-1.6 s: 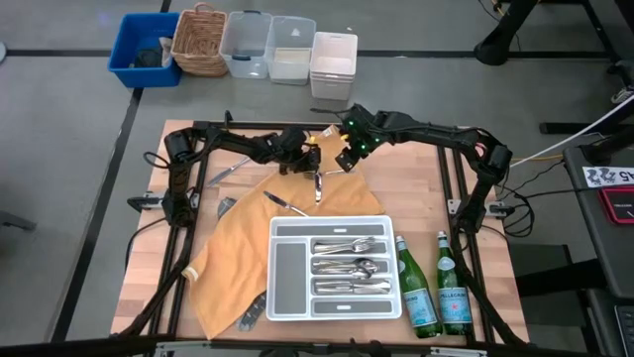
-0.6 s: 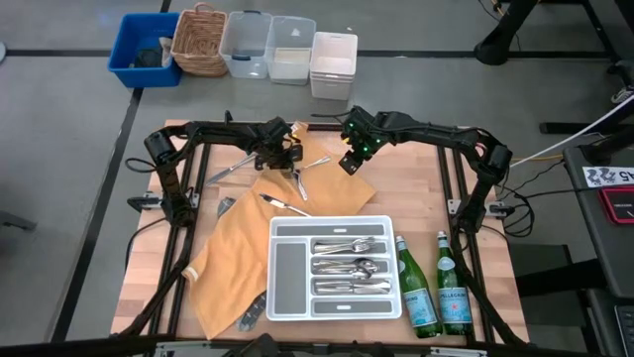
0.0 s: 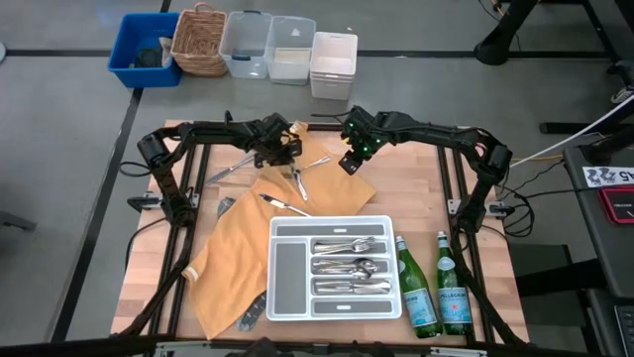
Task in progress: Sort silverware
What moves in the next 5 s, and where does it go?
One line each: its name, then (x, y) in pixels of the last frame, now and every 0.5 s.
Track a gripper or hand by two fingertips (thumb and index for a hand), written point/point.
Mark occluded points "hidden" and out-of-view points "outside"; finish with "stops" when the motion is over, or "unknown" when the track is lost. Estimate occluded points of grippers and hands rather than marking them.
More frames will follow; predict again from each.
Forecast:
robot's left gripper: (290, 163)/(294, 162) (291, 169)/(296, 168) (286, 166)/(290, 164) (283, 169)/(283, 169) (291, 166)/(292, 165) (294, 165)/(295, 165) (290, 162)/(296, 160) (290, 167)/(296, 164) (285, 164)/(285, 164) (289, 160)/(289, 160) (299, 151)/(299, 151)

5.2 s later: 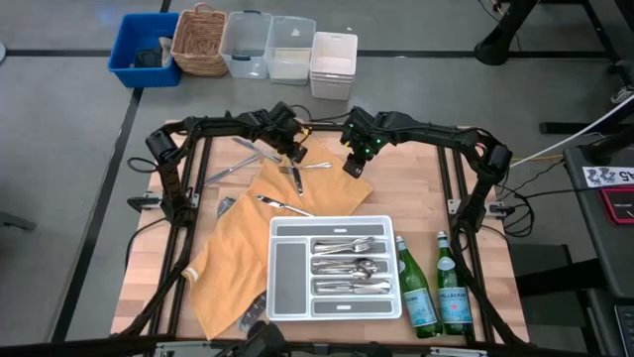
hand on the left: outside (256, 339)/(252, 328) (264, 335)/(252, 325) (271, 335)/(255, 324) (272, 336)/(257, 324) (266, 342)/(251, 331) (263, 346)/(247, 340) (263, 348)/(247, 343) (260, 350)/(244, 346) (260, 353)/(244, 349) (264, 355)/(249, 351)
robot's left gripper: (301, 154)/(302, 155) (298, 150)/(297, 158) (294, 152)/(290, 157) (297, 161)/(293, 165) (295, 164)/(291, 167) (291, 170)/(290, 171) (293, 173)/(292, 175) (294, 173)/(294, 173) (296, 170)/(295, 171) (297, 172)/(297, 173) (300, 174)/(298, 179)
robot's right gripper: (348, 165)/(351, 161) (349, 167)/(352, 164) (345, 176)/(349, 174) (342, 188)/(345, 184) stops

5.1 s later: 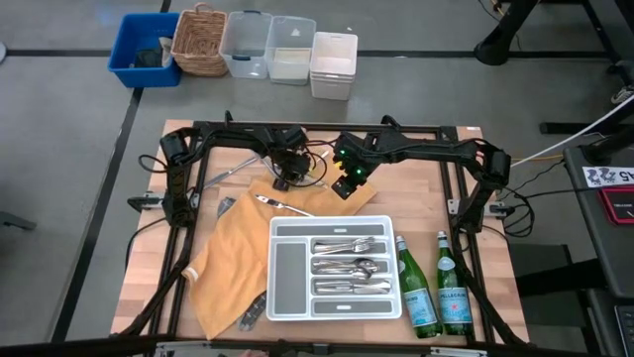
silver table knife: (307, 178) (308, 178) (311, 176) (314, 173) (315, 172) (312, 175) (322, 188) (340, 207) (357, 226) (362, 247) (358, 270)
robot's left gripper: (300, 175)/(298, 180) (298, 179)/(298, 181) (305, 176)/(304, 177) (304, 172)/(304, 172) (304, 173)/(303, 176) (305, 174)/(304, 175) (304, 168)/(304, 168) (312, 180)/(312, 181) (347, 219)/(347, 220) (353, 267)/(353, 269) (349, 283)/(349, 285)
robot's right gripper: (341, 192)/(344, 188) (341, 192)/(344, 188) (341, 191)/(344, 188) (345, 180)/(349, 176) (346, 178)/(350, 174) (347, 178)/(350, 174) (347, 178)/(351, 175) (361, 180)/(365, 176) (383, 171)/(386, 166) (394, 171)/(397, 166) (393, 171)/(396, 166)

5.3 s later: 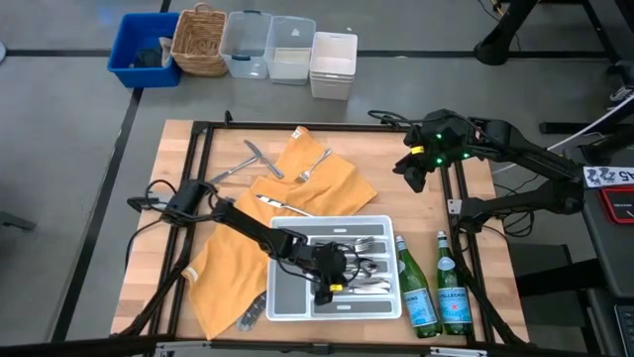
robot's left gripper: (347, 284)/(347, 286) (347, 281)/(346, 288) (349, 260)/(350, 265) (324, 212)/(324, 214) (295, 182)/(295, 184) (278, 183)/(278, 185) (281, 187)/(282, 188) (287, 183)/(287, 185) (285, 181)/(286, 183) (295, 164)/(296, 165) (309, 154)/(312, 156)
robot's right gripper: (393, 171)/(396, 166) (393, 170)/(396, 165) (382, 161)/(385, 156) (348, 161)/(349, 155) (318, 159)/(318, 153) (315, 166)/(315, 160) (316, 164)/(315, 158) (315, 163)/(316, 157) (314, 165)/(316, 160) (315, 151)/(318, 146) (329, 122)/(333, 116)

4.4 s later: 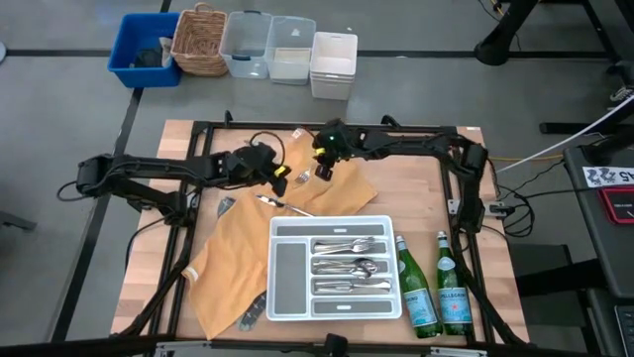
silver fork: (314, 165) (314, 165) (314, 165) (314, 164) (313, 164) (312, 164) (312, 164) (312, 164) (317, 161) (328, 176) (339, 203)
robot's left gripper: (290, 168)/(291, 170) (306, 153)/(308, 155) (321, 155)/(325, 159) (317, 163)/(320, 167) (315, 161)/(318, 164) (314, 158)/(318, 161) (312, 163)/(316, 166) (313, 164)/(314, 165) (318, 157)/(319, 158) (331, 182)/(331, 182) (343, 212)/(342, 213)
robot's right gripper: (314, 157)/(316, 152) (327, 124)/(330, 118) (342, 128)/(346, 122) (349, 132)/(353, 127) (350, 133)/(354, 128) stops

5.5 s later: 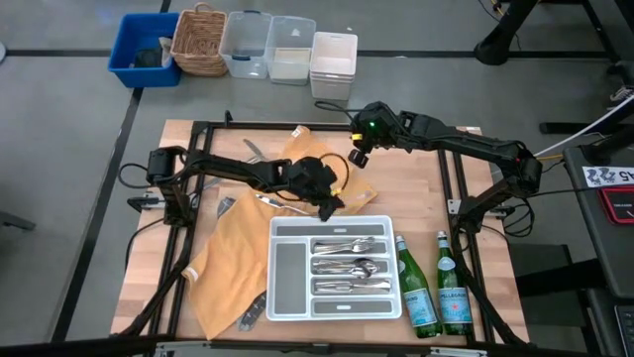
silver fork: (342, 200) (331, 157) (336, 120) (339, 121) (342, 122) (343, 121) (346, 134) (350, 155) (355, 177) (354, 201) (350, 226)
robot's left gripper: (344, 205)/(345, 206) (333, 157)/(333, 157) (337, 121)/(338, 121) (342, 116)/(342, 116) (344, 117)/(345, 117) (346, 119)/(346, 119) (346, 119)/(347, 120) (345, 118)/(349, 121) (317, 128)/(322, 133) (288, 127)/(293, 132) (285, 126)/(291, 132)
robot's right gripper: (352, 137)/(355, 131) (367, 141)/(372, 138) (353, 148)/(357, 145) (349, 134)/(353, 131) (348, 136)/(352, 133) (342, 137)/(345, 134) (345, 137)/(346, 137) (349, 145)/(349, 144) (369, 174)/(369, 173) (370, 221)/(370, 220) (360, 244)/(360, 243)

